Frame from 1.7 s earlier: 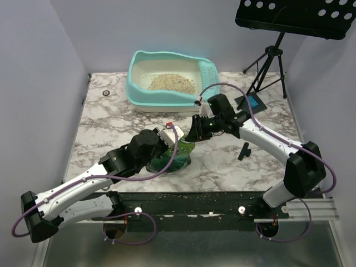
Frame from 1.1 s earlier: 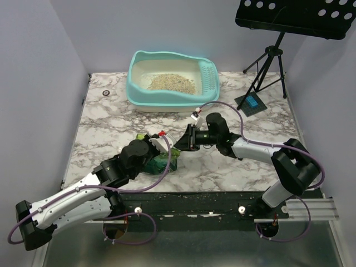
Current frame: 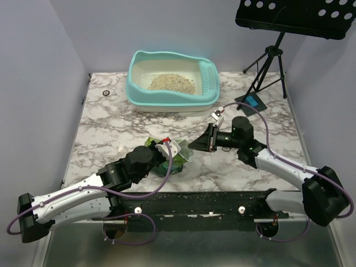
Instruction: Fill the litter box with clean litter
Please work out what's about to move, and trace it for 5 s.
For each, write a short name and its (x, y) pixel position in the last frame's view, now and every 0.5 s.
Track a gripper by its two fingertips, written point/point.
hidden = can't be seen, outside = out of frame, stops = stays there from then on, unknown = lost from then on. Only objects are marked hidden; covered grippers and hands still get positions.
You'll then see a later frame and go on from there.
clear plastic scoop: (177, 150) (188, 151) (196, 152) (199, 153) (201, 155) (202, 155) (202, 155) (202, 153) (203, 145) (202, 125) (195, 85)
robot's left gripper: (167, 143)/(167, 143) (171, 144)/(171, 144) (172, 146)/(172, 146) (172, 146)/(172, 146) (170, 145)/(170, 145) (168, 145)/(168, 145) (165, 142)/(165, 142) (161, 138)/(161, 138) stops
robot's right gripper: (189, 146)/(190, 147) (203, 148)/(204, 149) (214, 151)/(214, 152) (218, 157)/(218, 158) (222, 159)/(221, 160) (222, 161)/(222, 162) (222, 161)/(222, 162) (225, 160)/(224, 161) (226, 152)/(225, 154) (225, 131)/(224, 132) (216, 90)/(216, 92)

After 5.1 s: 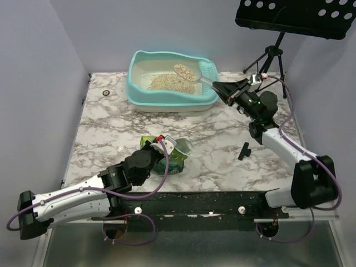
green litter bag: (166, 155) (166, 155) (166, 155) (166, 155) (166, 155) (165, 155) (165, 155) (166, 156) (164, 157) (160, 157) (159, 157)
clear plastic scoop: (194, 77) (187, 72) (187, 78) (201, 84) (211, 110) (206, 140) (196, 148) hidden hidden hidden hidden
robot's right gripper: (214, 83)/(213, 85) (201, 73)/(202, 75) (192, 78)/(195, 77) (202, 84)/(206, 83) (225, 107)/(228, 106) (225, 144)/(228, 142) (213, 144)/(215, 143) (194, 147)/(197, 146) (177, 152)/(179, 152) (171, 154)/(172, 155) (178, 154)/(178, 156)

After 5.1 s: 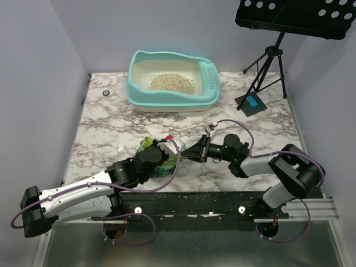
clear plastic scoop: hidden (179, 155) (186, 156) (191, 156) (199, 154) (200, 156) (200, 156) (201, 156) (201, 151) (195, 130) (185, 100)
robot's left gripper: (163, 142)/(163, 142) (165, 142)/(165, 142) (169, 144)/(169, 144) (172, 146)/(172, 146) (171, 145)/(171, 145) (169, 144)/(169, 144) (166, 142)/(166, 142) (164, 141)/(164, 141) (161, 139)/(161, 139) (159, 139)/(159, 139) (157, 138)/(157, 138)
robot's right gripper: (181, 154)/(181, 156) (196, 156)/(196, 157) (206, 157)/(206, 158) (210, 157)/(210, 159) (218, 158)/(218, 159) (219, 160)/(218, 161) (218, 161)/(218, 163) (220, 161)/(219, 162) (221, 156)/(221, 158) (219, 139)/(218, 140) (202, 104)/(202, 107)

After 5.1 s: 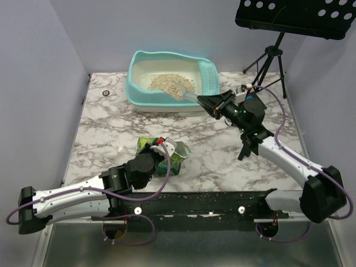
clear plastic scoop: (182, 93) (180, 71) (195, 75) (210, 81) (213, 97) (203, 126) (195, 148) (196, 145) (191, 148) hidden hidden
robot's right gripper: (199, 97)/(199, 99) (192, 73)/(193, 75) (197, 74)/(200, 74) (202, 79)/(206, 77) (224, 120)/(227, 118) (221, 153)/(223, 151) (213, 145)/(215, 143) (215, 142)/(217, 141) (206, 146)/(208, 145) (186, 151)/(188, 151) (175, 157)/(177, 157)

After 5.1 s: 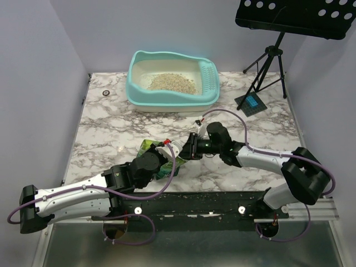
clear plastic scoop: hidden hidden (177, 156) (182, 156) (190, 156) (197, 156) (198, 158) (200, 159) (200, 157) (198, 148) (189, 123)
robot's left gripper: (162, 142)/(162, 142) (162, 142)/(162, 142) (162, 142)/(162, 142) (162, 141)/(162, 141) (166, 143)/(166, 143) (169, 144)/(169, 144) (166, 143)/(166, 143) (164, 142)/(164, 142) (159, 138)/(159, 138) (154, 136)/(154, 136) (151, 135)/(151, 135)
robot's right gripper: (175, 157)/(177, 158) (177, 157)/(177, 158) (189, 158)/(189, 159) (203, 159)/(203, 160) (211, 158)/(210, 159) (214, 160)/(214, 161) (216, 163)/(216, 165) (218, 164)/(218, 165) (221, 163)/(221, 165) (222, 155)/(222, 156) (210, 130)/(210, 131)

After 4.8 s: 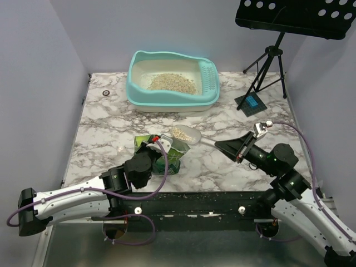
clear plastic scoop: (195, 137) (182, 102) (179, 70) (190, 76) (194, 77) (206, 101) (195, 137) (187, 129) (188, 132) stops
robot's left gripper: (152, 135)/(152, 135) (152, 135)/(152, 135) (152, 135)/(152, 135) (152, 135)/(152, 135) (153, 135)/(153, 135) (153, 135)/(153, 135) (153, 136)/(153, 136) (153, 136)/(153, 136) (153, 136)/(153, 136) (147, 135)/(147, 135) (144, 135)/(144, 135)
robot's right gripper: (216, 142)/(216, 143) (201, 108)/(201, 111) (192, 74)/(193, 77) (194, 75)/(197, 76) (196, 79)/(200, 77) (215, 102)/(218, 100) (204, 137)/(207, 136) (197, 129)/(200, 129) (197, 127)/(205, 126) (199, 135)/(206, 126) (183, 154)/(185, 139)

